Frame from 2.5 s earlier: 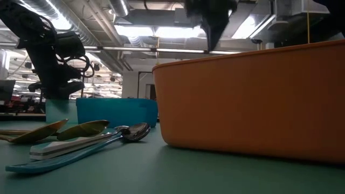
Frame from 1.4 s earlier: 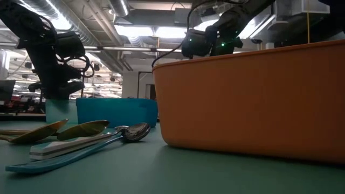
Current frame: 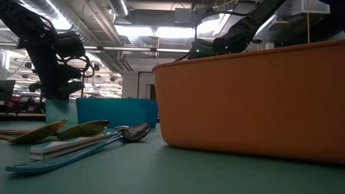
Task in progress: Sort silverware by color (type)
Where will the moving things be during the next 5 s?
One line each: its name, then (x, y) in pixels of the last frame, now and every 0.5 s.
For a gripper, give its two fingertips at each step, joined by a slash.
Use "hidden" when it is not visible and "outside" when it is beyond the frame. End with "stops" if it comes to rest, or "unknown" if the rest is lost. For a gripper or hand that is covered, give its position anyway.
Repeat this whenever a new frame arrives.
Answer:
robot's left gripper: (67, 110)/(68, 110) (79, 98)/(80, 98) (93, 85)/(94, 85) (112, 69)/(113, 68) (124, 55)/(125, 52) (133, 47)/(136, 41) (145, 56)/(148, 50) (145, 58)/(149, 53) (144, 58)/(148, 54) (146, 56)/(147, 55) (147, 55)/(147, 55)
robot's right gripper: (203, 124)/(205, 124) (203, 124)/(203, 124) (187, 111)/(187, 112) (161, 80)/(161, 80) (150, 61)/(150, 61) (148, 55)/(148, 55) stops

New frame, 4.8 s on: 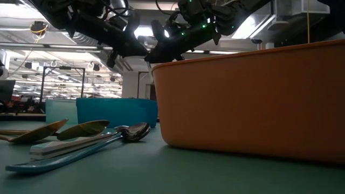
silver spoon with pale patterned handle: (148, 60) (148, 61) (143, 64) (133, 61) (122, 58) (121, 78) (120, 100) hidden hidden hidden hidden
robot's left gripper: (147, 55)/(147, 55) (148, 54)/(148, 54) (144, 58)/(144, 58) (144, 59)/(144, 59) (128, 52)/(128, 52) (121, 72)/(121, 72) (121, 99)/(121, 99) (122, 109)/(122, 109) (123, 108)/(124, 108) (123, 108)/(124, 108) (123, 104)/(124, 104)
robot's right gripper: (146, 55)/(147, 56) (147, 57)/(148, 58) (154, 56)/(154, 57) (169, 76)/(169, 76) (170, 76)/(170, 77) (170, 77)/(171, 77) (170, 77)/(171, 77) (170, 77)/(171, 77) (170, 77)/(171, 78) (171, 78)/(171, 78) (169, 77)/(174, 80)

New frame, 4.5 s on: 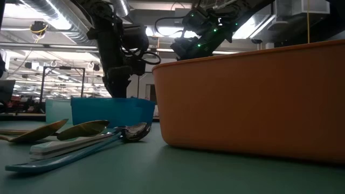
robot's left gripper: (123, 108)/(124, 108) (123, 104)/(124, 104) (122, 81)/(123, 81) (122, 77)/(123, 77) stops
robot's right gripper: (171, 78)/(171, 78) (169, 77)/(174, 80) (176, 84)/(174, 82) (188, 92)/(178, 87) (192, 115)/(179, 110) (195, 127)/(184, 122) (196, 127)/(191, 125) (199, 128)/(194, 126) (200, 128)/(196, 127) (203, 129)/(199, 127) (204, 130)/(203, 130)

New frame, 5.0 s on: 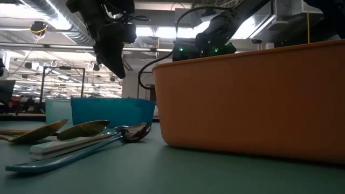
silver spoon with green handle: hidden hidden hidden hidden hidden hidden hidden (164, 84) (142, 61) (126, 46) (127, 47)
robot's left gripper: (123, 77)/(123, 77) (123, 77)/(123, 77) (123, 62)/(123, 61) (123, 60)/(123, 60) (123, 60)/(124, 59) (123, 60)/(124, 59) (121, 55)/(122, 54) (113, 36)/(114, 34) (112, 34)/(112, 32) (112, 34)/(113, 32) (114, 36)/(115, 35)
robot's right gripper: (204, 130)/(203, 130) (194, 118)/(193, 118) (190, 102)/(189, 101) (193, 112)/(190, 111) (198, 128)/(193, 126) (198, 129)/(198, 128) (198, 111)/(198, 111) (173, 80)/(173, 80) (141, 56)/(141, 56) (128, 42)/(128, 42) (130, 44)/(130, 44)

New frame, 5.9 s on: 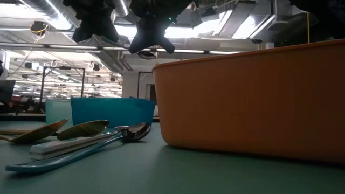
silver spoon with green handle: (128, 48) (126, 46) (124, 44) (125, 43) (116, 50) (91, 71) hidden hidden hidden hidden hidden
robot's left gripper: (116, 42)/(117, 40) (115, 43)/(116, 41) (115, 43)/(116, 41) (115, 42)/(115, 42) (110, 48)/(110, 48) (89, 67)/(89, 67) (70, 100)/(70, 100) (64, 107)/(64, 108) stops
robot's right gripper: (131, 46)/(131, 46) (130, 44)/(130, 44) (127, 40)/(127, 40) (127, 40)/(127, 40) (128, 42)/(126, 39) (142, 43)/(140, 40) (141, 44)/(140, 41) (140, 43)/(139, 41) (140, 43)/(139, 41) (140, 43)/(139, 41) (151, 52)/(149, 50)

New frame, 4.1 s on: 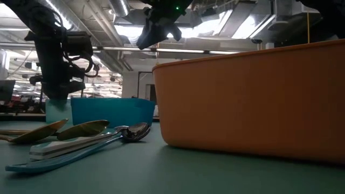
gold spoon: (12, 135) (12, 135) (12, 135) (12, 135) (12, 135) (12, 135) (12, 135) (12, 135) (12, 135) (24, 119) (43, 93)
robot's left gripper: (63, 108)/(64, 108) (62, 108)/(65, 109) (62, 106)/(66, 108) (81, 90)/(84, 90) (100, 74)/(103, 71) (94, 58)/(94, 50) (30, 71)/(22, 59) outside outside outside outside
robot's right gripper: (140, 43)/(139, 41) (141, 44)/(139, 42) (157, 53)/(155, 51) (188, 43)/(185, 43) (216, 45)/(214, 46) (220, 34)/(217, 35) (214, 26)/(210, 27) (211, 25)/(207, 26) (211, 25)/(207, 26) (210, 24)/(207, 26) (222, 20)/(219, 21)

